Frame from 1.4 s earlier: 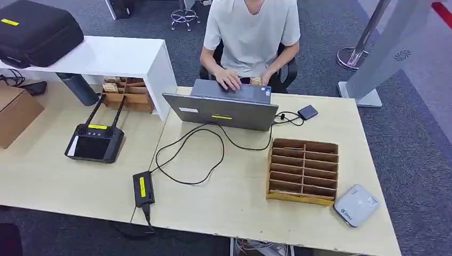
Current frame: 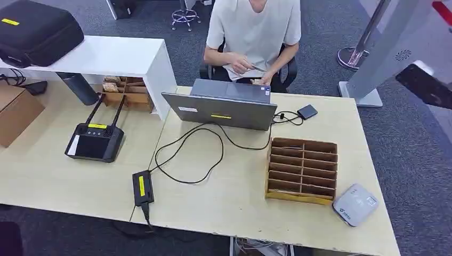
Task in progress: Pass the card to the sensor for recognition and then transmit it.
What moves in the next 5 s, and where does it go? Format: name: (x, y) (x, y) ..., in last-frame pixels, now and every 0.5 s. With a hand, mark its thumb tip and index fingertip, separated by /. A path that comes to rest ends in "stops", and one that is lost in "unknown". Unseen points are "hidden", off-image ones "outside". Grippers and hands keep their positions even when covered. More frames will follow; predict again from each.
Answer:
tan printed card: (257, 69) hidden hidden hidden hidden (311, 120) (306, 129) stops
tan printed card: (258, 82) hidden hidden hidden hidden hidden hidden (262, 77) hidden hidden (360, 68)
robot hand: outside outside (335, 84)/(340, 54) (337, 84)/(345, 53) (341, 84)/(351, 51) (348, 85)/(359, 50) (370, 87)/(378, 45) (372, 75)/(383, 27) (361, 71)/(371, 25) (358, 71)/(366, 27) (357, 70)/(359, 41)
human hand on the left: (253, 66)/(251, 69) (282, 73)/(280, 76) (312, 79)/(309, 83) (300, 79)/(298, 84) (277, 79)/(276, 84) (259, 78)/(260, 83) (260, 77)/(261, 82) (277, 71)/(274, 76) (339, 67)/(339, 72) (347, 65)/(347, 71) (354, 66)/(358, 70)

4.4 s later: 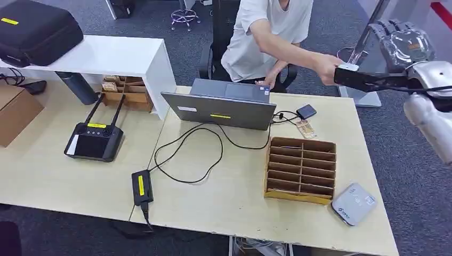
tan printed card: (306, 129) (306, 129) (306, 129) (303, 124) (291, 100) (278, 76) hidden hidden hidden hidden hidden
tan printed card: hidden (361, 70) (359, 62) (363, 66) (380, 81) (396, 95) (393, 118) (389, 141) (387, 165) (391, 180) (394, 197)
robot hand: (359, 71)/(369, 25) (356, 72)/(359, 36) (361, 67)/(359, 57) (364, 70)/(362, 61) (381, 85)/(379, 75) (397, 100)/(396, 89) (393, 123)/(391, 112) (390, 146)/(387, 136) (388, 168)/(384, 158) (392, 184)/(388, 174) (394, 200)/(390, 190)
human hand on the left: (344, 64)/(343, 71) (354, 67)/(359, 71) (347, 64)/(351, 69) (326, 70)/(326, 77) (302, 72)/(302, 79) (278, 73)/(278, 81) (267, 75)/(267, 82) (255, 78)/(255, 84) (251, 78)/(250, 84) (251, 75)/(250, 82) (249, 75)/(249, 82)
human hand on the right: (259, 82)/(265, 87) (258, 83)/(266, 87) (259, 83)/(266, 87) (260, 83)/(266, 87) (261, 82)/(267, 87) (261, 82)/(267, 87) (258, 81)/(261, 86) (255, 80)/(255, 85) (254, 78)/(253, 84) stops

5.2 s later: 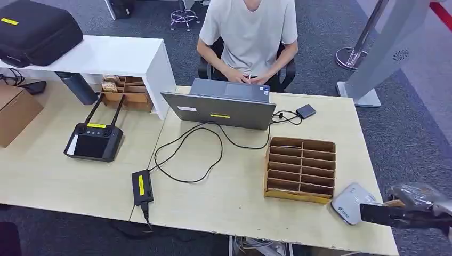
tan printed card: (394, 204) (372, 200) (359, 197) (357, 197) (356, 154) (351, 123) (346, 99) (343, 84) hidden hidden hidden
robot hand: (395, 207)/(391, 197) (373, 204)/(369, 195) (359, 201)/(356, 192) (357, 200)/(354, 192) (357, 157)/(355, 149) (353, 127)/(352, 119) (349, 102)/(348, 94) (348, 92)/(346, 78) (350, 103)/(347, 75) (353, 114)/(349, 71) (352, 140)/(349, 92)
human hand on the left: (248, 76)/(249, 83) (248, 76)/(249, 83) (247, 76)/(246, 82) (248, 73)/(246, 83) (246, 76)/(242, 83) (242, 77)/(239, 83) (238, 78)/(237, 83) (236, 79)/(236, 83) (240, 79)/(237, 83) (243, 78)/(238, 83) (244, 77)/(240, 83)
human hand on the right: (252, 78)/(251, 83) (252, 77)/(250, 82) (251, 77)/(248, 82) (250, 75)/(248, 82) (251, 77)/(248, 83) (282, 77)/(278, 84) (322, 77)/(315, 85) (332, 77)/(324, 85) (297, 77)/(293, 84) (262, 78)/(262, 84) (247, 78)/(249, 83)

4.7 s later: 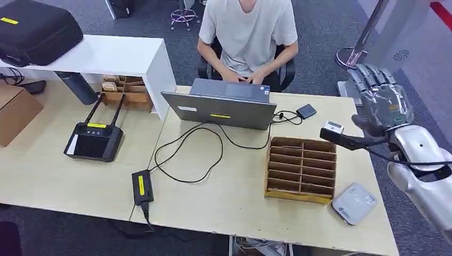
robot hand: (354, 118)/(350, 70) (351, 155)/(348, 107) (347, 191)/(346, 144) (340, 206)/(342, 160) (331, 207)/(334, 163) (320, 211)/(322, 166) (307, 211)/(309, 166) (304, 205)/(306, 161) (310, 200)/(310, 156) (318, 197)/(316, 153) (327, 194)/(321, 150)

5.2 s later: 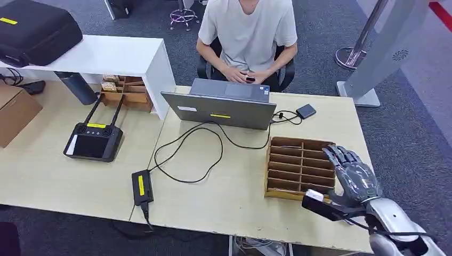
robot hand: (330, 193)/(323, 149) (328, 199)/(320, 154) (324, 202)/(315, 157) (319, 200)/(313, 156) (313, 194)/(310, 151) (311, 194)/(310, 151) (312, 195)/(311, 157) (316, 194)/(315, 169) (320, 194)/(319, 181) (331, 159)/(331, 149) (343, 115)/(345, 104)
human hand on the right: (249, 74)/(252, 83) (248, 74)/(252, 83) (248, 75)/(252, 83) (248, 76)/(253, 83) (247, 77)/(253, 83) (247, 75)/(253, 83) (246, 74)/(252, 83) (246, 74)/(252, 83) (246, 74)/(252, 83) (251, 72)/(254, 82) (257, 70)/(256, 81)

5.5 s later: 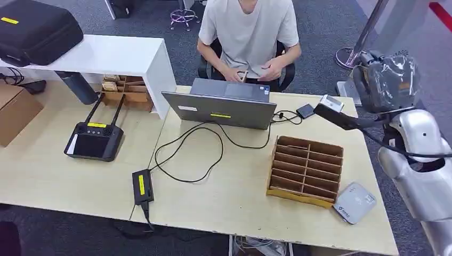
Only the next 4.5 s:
robot hand: (356, 71)/(359, 60) (343, 77)/(341, 59) (330, 83)/(324, 58) outside outside outside outside outside outside outside
human hand on the left: (245, 71)/(240, 81) (244, 74)/(239, 82) (244, 77)/(238, 83) (244, 77)/(238, 82) (244, 76)/(239, 82) (249, 74)/(246, 82) (248, 73)/(244, 82) (243, 78)/(241, 84) stops
human hand on the right: (263, 67)/(258, 80) (293, 70)/(288, 83) (323, 72)/(318, 87) (296, 74)/(294, 85) (248, 77)/(251, 83) (252, 75)/(255, 83) (250, 74)/(252, 83) (247, 80)/(249, 85) (250, 82)/(250, 86) (253, 82)/(252, 87)

